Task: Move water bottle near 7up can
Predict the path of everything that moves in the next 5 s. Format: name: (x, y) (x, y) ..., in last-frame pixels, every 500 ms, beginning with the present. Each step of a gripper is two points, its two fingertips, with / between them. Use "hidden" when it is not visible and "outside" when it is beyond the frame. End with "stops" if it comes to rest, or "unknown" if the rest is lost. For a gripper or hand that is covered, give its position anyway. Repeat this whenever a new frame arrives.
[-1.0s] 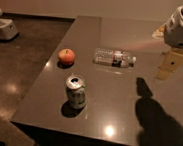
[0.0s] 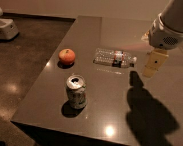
clear plastic water bottle: (114, 58) (114, 58) (114, 58) (114, 58) (114, 58) (115, 59) (118, 61) (120, 64) (116, 72) (108, 81) (102, 87)
7up can: (76, 92) (76, 92) (76, 92) (76, 92) (76, 92) (76, 92) (76, 92) (76, 92) (76, 92) (75, 93) (72, 96)
robot gripper: (145, 79)/(142, 39) (136, 76)/(135, 41) (129, 72)/(129, 40) (125, 70)/(126, 44) (121, 68)/(123, 47) (120, 68)/(122, 51) (123, 71)/(125, 55) (126, 73)/(128, 60) (123, 82)/(125, 68) (115, 91)/(117, 77) (109, 97)/(111, 83)

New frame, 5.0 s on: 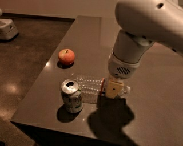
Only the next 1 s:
clear plastic water bottle: (102, 87) (102, 89) (102, 91)
robot gripper: (109, 97)/(111, 83) (108, 102)/(111, 81) (107, 107)/(110, 80)

